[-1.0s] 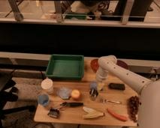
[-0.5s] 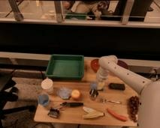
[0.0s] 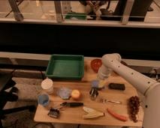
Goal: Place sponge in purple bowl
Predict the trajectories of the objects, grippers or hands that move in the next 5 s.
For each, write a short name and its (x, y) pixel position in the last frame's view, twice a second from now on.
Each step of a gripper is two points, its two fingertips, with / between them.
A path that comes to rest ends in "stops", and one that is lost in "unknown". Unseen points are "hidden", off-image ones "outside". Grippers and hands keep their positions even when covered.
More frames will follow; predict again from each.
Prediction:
blue sponge: (98, 84) (100, 82) (102, 79) (104, 76) (106, 74) (108, 71) (110, 68) (112, 66) (114, 63) (115, 62) (116, 63)
robot's right gripper: (98, 84)/(97, 81) (100, 79)/(99, 75) (104, 75)/(103, 72) (107, 74)/(106, 69) (109, 69)/(108, 68) (111, 67)/(111, 66) (113, 64)/(113, 64) (114, 62)/(114, 61) (115, 62)/(115, 61) (116, 61)/(116, 60) (117, 61)/(117, 60)

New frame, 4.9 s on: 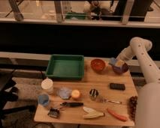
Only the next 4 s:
blue sponge: (116, 63) (116, 63) (118, 63) (119, 63) (120, 63) (121, 63) (122, 63) (121, 66) (120, 69)
robot's right gripper: (117, 61)/(117, 60) (117, 62)/(117, 61) (117, 62)/(118, 61) (120, 62)/(120, 61) (120, 61)/(121, 60) (121, 60)/(121, 60) (122, 63)/(123, 59) (122, 67)/(125, 56) (122, 68)/(125, 57)

